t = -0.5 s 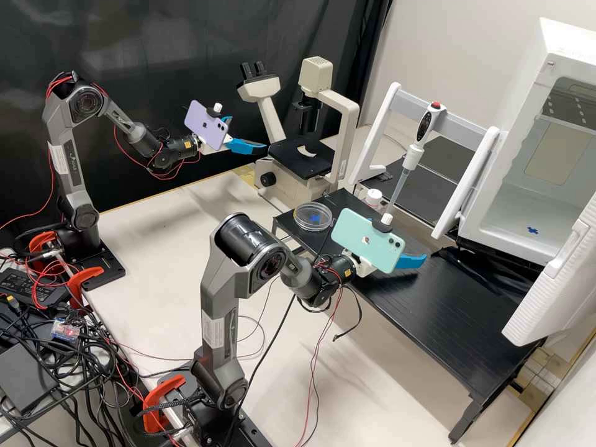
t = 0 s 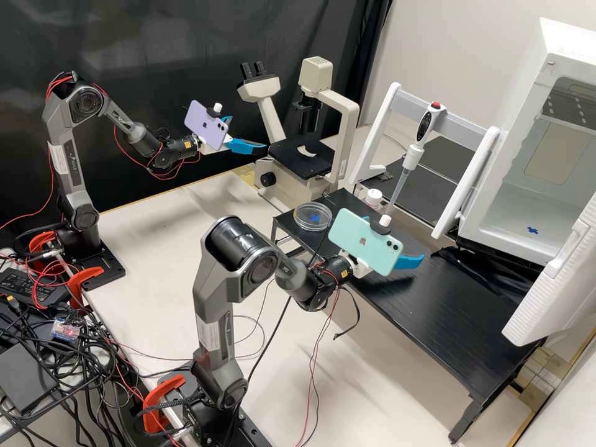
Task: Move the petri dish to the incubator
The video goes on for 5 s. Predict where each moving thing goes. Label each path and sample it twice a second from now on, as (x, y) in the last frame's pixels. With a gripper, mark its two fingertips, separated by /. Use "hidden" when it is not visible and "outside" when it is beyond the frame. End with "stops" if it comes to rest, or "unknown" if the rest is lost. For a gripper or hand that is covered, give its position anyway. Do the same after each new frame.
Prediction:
clear round petri dish: (313, 216) (313, 216) (313, 216) (313, 216) (313, 216) (313, 216) (314, 216) (315, 215) (341, 225) (422, 248) (500, 253)
robot's right gripper: (419, 259)/(371, 224) (373, 222)/(318, 196) (339, 213)/(284, 198) (341, 224)/(288, 208) (343, 230)/(291, 213) (338, 226)/(305, 214) (336, 224)/(302, 213) (336, 223)/(302, 213) (351, 229)/(317, 216) (442, 265)/(408, 240) (536, 279)/(502, 244)

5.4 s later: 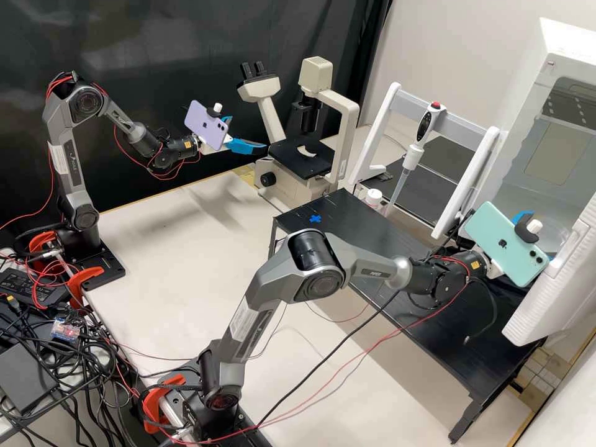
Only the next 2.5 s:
clear round petri dish: (533, 234) (535, 219) (533, 214) (533, 222) stops
robot's right gripper: (560, 255)/(527, 221) (561, 234)/(527, 205) (556, 231)/(522, 206) (560, 246)/(508, 209) (553, 250)/(501, 214) (541, 257)/(489, 217)

